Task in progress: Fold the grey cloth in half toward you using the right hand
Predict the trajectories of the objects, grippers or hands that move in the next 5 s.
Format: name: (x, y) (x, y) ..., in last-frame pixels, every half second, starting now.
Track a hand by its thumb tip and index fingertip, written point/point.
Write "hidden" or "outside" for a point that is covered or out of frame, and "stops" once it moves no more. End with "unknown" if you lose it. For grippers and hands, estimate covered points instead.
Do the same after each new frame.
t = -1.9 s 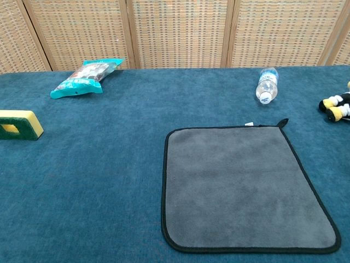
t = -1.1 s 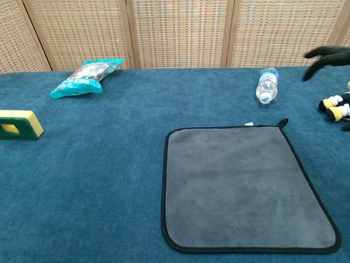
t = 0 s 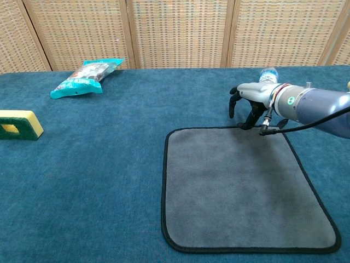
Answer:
grey and green cloth: (243, 190) (243, 190) (243, 190) (243, 190) (243, 190) (243, 193) (244, 201) (246, 207) (247, 210) (249, 212) (250, 213)
five-fingered robot hand: (238, 125)/(231, 117) (241, 129)/(235, 122) (239, 133)/(235, 125) (240, 135)/(236, 127) (245, 141)/(242, 133) (257, 156)/(252, 145) (271, 184)/(263, 170) (276, 212)/(267, 196) (279, 228)/(269, 213) (282, 241)/(271, 224) (293, 253)/(236, 197)

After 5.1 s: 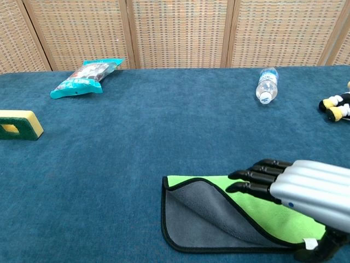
five-fingered robot hand: (295, 255)/(227, 190) (264, 202)/(216, 144) (227, 191)/(205, 168) (214, 193)/(203, 179) (216, 198)/(209, 182) (209, 214)/(205, 200) (193, 227)/(185, 212) (194, 240)/(162, 209) (202, 246)/(152, 181) (206, 233)/(152, 171) (207, 248)/(149, 187)

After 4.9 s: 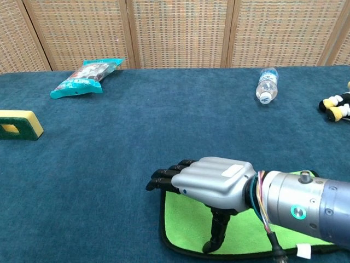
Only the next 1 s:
five-fingered robot hand: (205, 250)/(148, 188) (215, 240)/(155, 180) (275, 174)/(223, 113)

